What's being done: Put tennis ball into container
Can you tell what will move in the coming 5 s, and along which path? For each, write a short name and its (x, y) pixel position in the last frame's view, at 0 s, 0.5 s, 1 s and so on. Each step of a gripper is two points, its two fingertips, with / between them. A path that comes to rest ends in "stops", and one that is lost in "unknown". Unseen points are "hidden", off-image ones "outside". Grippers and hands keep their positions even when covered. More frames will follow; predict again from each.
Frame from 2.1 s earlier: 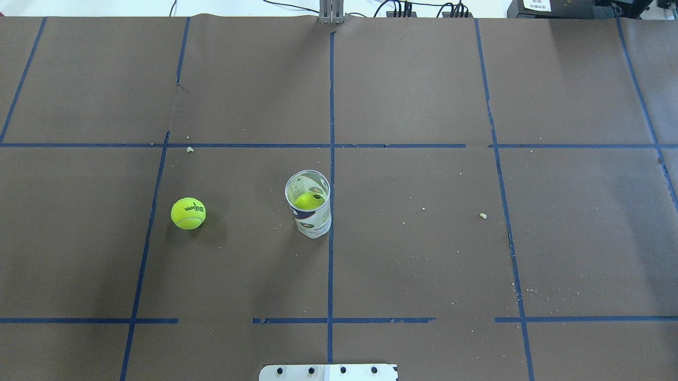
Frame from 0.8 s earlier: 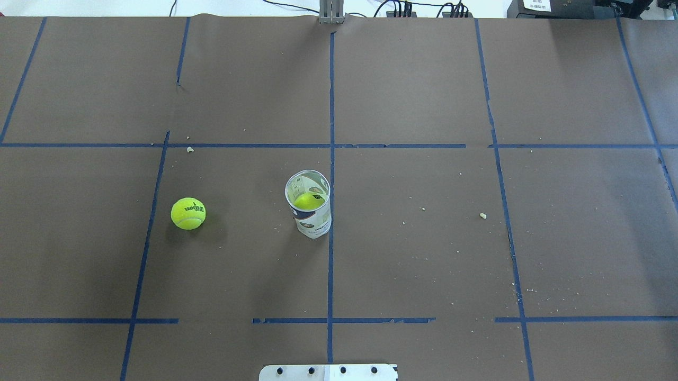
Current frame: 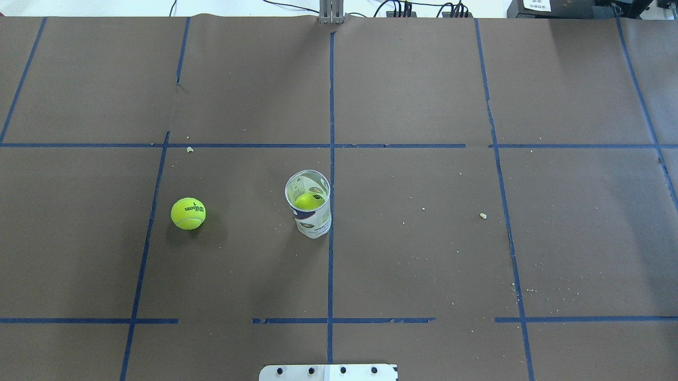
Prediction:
yellow tennis ball: (189, 213) (189, 213) (189, 213) (189, 213) (189, 213) (189, 213) (189, 213) (189, 213) (186, 209) (183, 205) (206, 196)
robot's left gripper: outside (29, 136)/(74, 134) (139, 168)/(182, 162) (164, 185)/(205, 180) (168, 196)/(208, 191) (169, 204)/(209, 200) (170, 210)/(209, 206) (170, 212)/(209, 209) (179, 214)/(207, 211) (173, 206)/(203, 202) (163, 183)/(198, 175)

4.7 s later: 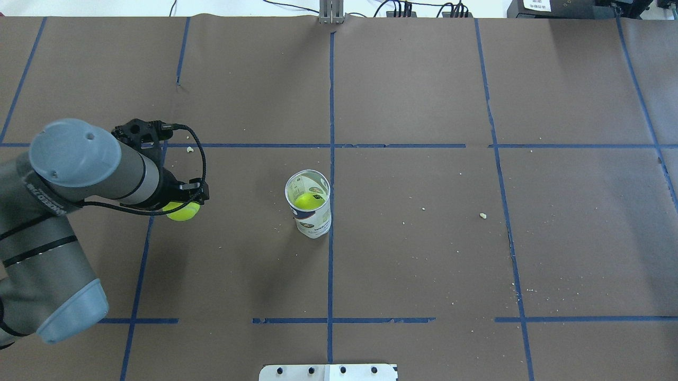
yellow tennis ball: (182, 203) (218, 193) (254, 182) (288, 178) (311, 190) (312, 190) (310, 190) (309, 193) stops
robot's left gripper: (163, 195)/(195, 190) (174, 182)/(210, 171) (220, 174)/(256, 160) (271, 186)/(306, 171) (294, 195)/(327, 181) (294, 195)/(327, 181) (291, 193)/(325, 180) (286, 193)/(328, 178) (281, 192)/(331, 174) (212, 159)/(265, 149) (73, 103)/(125, 107)

